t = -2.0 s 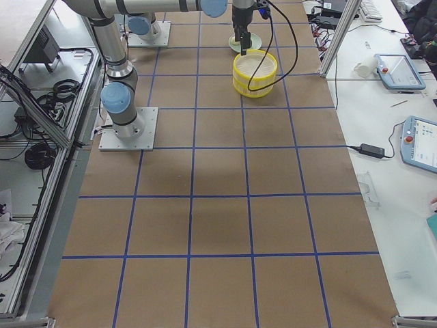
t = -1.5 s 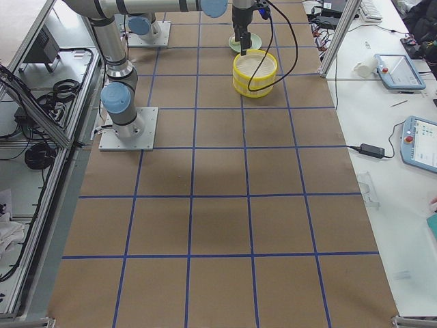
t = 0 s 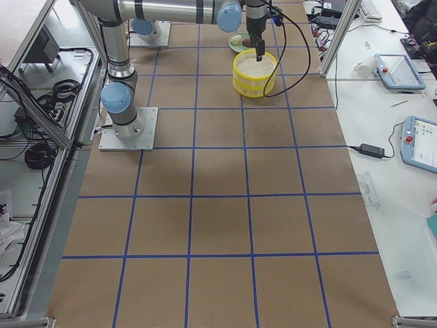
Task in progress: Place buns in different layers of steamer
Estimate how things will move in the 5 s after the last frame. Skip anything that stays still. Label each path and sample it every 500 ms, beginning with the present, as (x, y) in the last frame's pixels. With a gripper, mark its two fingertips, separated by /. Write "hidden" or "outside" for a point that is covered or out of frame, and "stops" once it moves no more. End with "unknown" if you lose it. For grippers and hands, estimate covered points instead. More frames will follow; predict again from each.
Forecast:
robot's left gripper: (237, 20)/(235, 27) (238, 28)/(237, 35) (237, 33)/(236, 40) (238, 34)/(236, 40) (240, 33)/(238, 40) (240, 35)/(238, 41) (239, 36)/(236, 42) (238, 39)/(237, 40) (239, 27)/(239, 28) (241, 19)/(241, 20) (249, 18)/(249, 19)
robot's right gripper: (253, 48)/(259, 61) (253, 48)/(258, 61) (257, 51)/(260, 64) (262, 62)/(264, 75) (261, 70)/(263, 83) (260, 75)/(262, 86) (261, 79)/(261, 84) (261, 81)/(261, 83) (261, 79)/(261, 81) (262, 77)/(262, 79) (264, 90)/(264, 91)

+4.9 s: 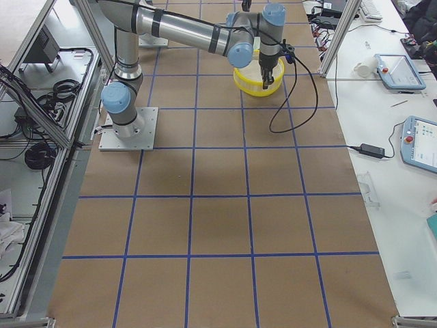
yellow steamer upper layer: (259, 70) (257, 76) (255, 82) (254, 85) (254, 85) (257, 77) (260, 70) (264, 64) (265, 62) (263, 64) (261, 66)
robot's left gripper: (247, 17)/(247, 18) (254, 30)/(254, 31) (260, 48)/(259, 49) (263, 62)/(262, 63) (263, 61)/(261, 64) (259, 40)/(256, 48) (254, 23)/(252, 31) (249, 21)/(245, 29) (249, 31)/(245, 38) (248, 36)/(244, 43) (246, 40)/(243, 45)
robot's right gripper: (264, 87)/(265, 89) (261, 96)/(262, 98) (261, 99)/(261, 100) (261, 100)/(261, 102) (261, 100)/(262, 102) (262, 98)/(262, 99) (263, 83)/(264, 85) (266, 72)/(266, 73) (266, 76)/(266, 77) (262, 80)/(262, 81) (260, 81)/(260, 82)

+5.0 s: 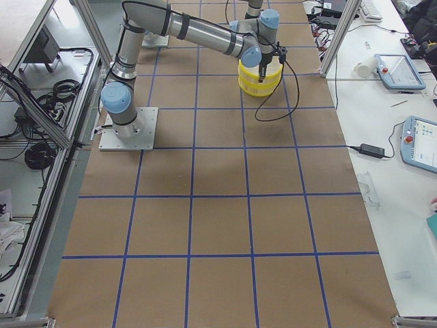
brown bun: hidden hidden hidden hidden hidden hidden hidden hidden (262, 51) (262, 59) (263, 62)
robot's left gripper: (246, 40)/(243, 45) (247, 39)/(246, 41) (247, 30)/(246, 32) (247, 27)/(247, 28) (247, 26)/(247, 27) (249, 25)/(248, 26) (255, 24)/(254, 26) (259, 34)/(258, 35) (261, 53)/(260, 54) (261, 58)/(260, 60) (260, 46)/(257, 53)
robot's right gripper: (260, 81)/(260, 82) (260, 80)/(260, 82) (260, 80)/(260, 82) (260, 80)/(260, 81) (260, 79)/(260, 81) (261, 73)/(261, 80) (254, 65)/(255, 73) (245, 58)/(246, 66) (244, 55)/(245, 63) stops

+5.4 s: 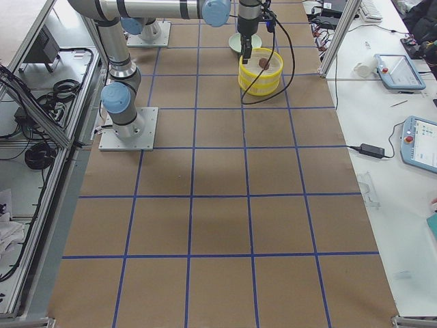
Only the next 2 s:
robot's left gripper: (253, 27)/(251, 36) (241, 1)/(242, 10) outside outside outside
robot's right gripper: (243, 54)/(245, 63) (243, 53)/(244, 63) (242, 47)/(244, 60) (240, 43)/(243, 57) (240, 43)/(243, 57)

